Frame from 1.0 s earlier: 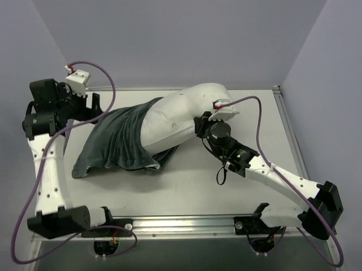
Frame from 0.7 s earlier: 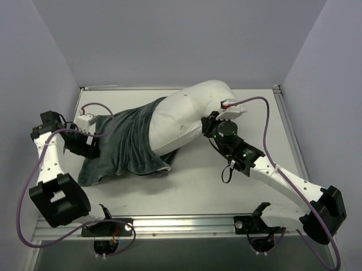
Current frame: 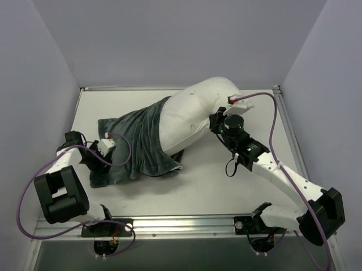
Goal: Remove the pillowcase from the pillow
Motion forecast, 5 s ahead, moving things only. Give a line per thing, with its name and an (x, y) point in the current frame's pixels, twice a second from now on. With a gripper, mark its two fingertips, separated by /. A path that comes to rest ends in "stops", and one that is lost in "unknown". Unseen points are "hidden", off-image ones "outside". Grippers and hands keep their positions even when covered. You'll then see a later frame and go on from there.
white pillow: (187, 117) (210, 116) (247, 108) (230, 110) (231, 110) (231, 109) (231, 118) (253, 122) (243, 112) (250, 102) (257, 103)
dark gray pillowcase: (136, 145) (156, 145) (201, 146) (181, 141) (180, 139) (181, 133) (163, 133) (139, 156) (139, 157) (137, 155) (138, 154)
robot's left gripper: (100, 161)/(108, 170) (76, 154)/(76, 154) (109, 134)/(121, 147) (147, 150)/(154, 166) (152, 152)/(157, 168) (145, 148)/(145, 148) (100, 126)/(100, 126) (69, 140)/(69, 140) (69, 125)/(69, 125) (54, 129)/(54, 129) (53, 129)/(53, 129)
robot's right gripper: (211, 116)/(213, 116) (246, 109)/(248, 110) (255, 96)/(258, 97) (251, 103)/(254, 104) (252, 104)/(254, 105) (258, 104)/(260, 105) (261, 107)/(264, 108) (298, 96)/(301, 98) (272, 77)/(275, 77) (294, 64)/(297, 65) (294, 63)/(297, 64)

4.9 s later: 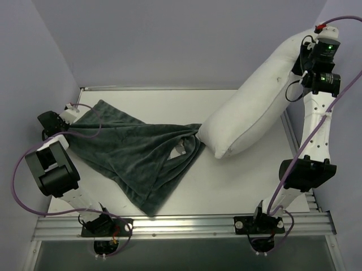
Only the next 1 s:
white pillow: (259, 100) (243, 120) (249, 124)
robot's left gripper: (52, 129)/(52, 129) (68, 117)/(83, 128) (74, 114)/(92, 124)
robot's right gripper: (297, 63)/(300, 64) (266, 82)/(289, 86) (273, 94)/(298, 100)

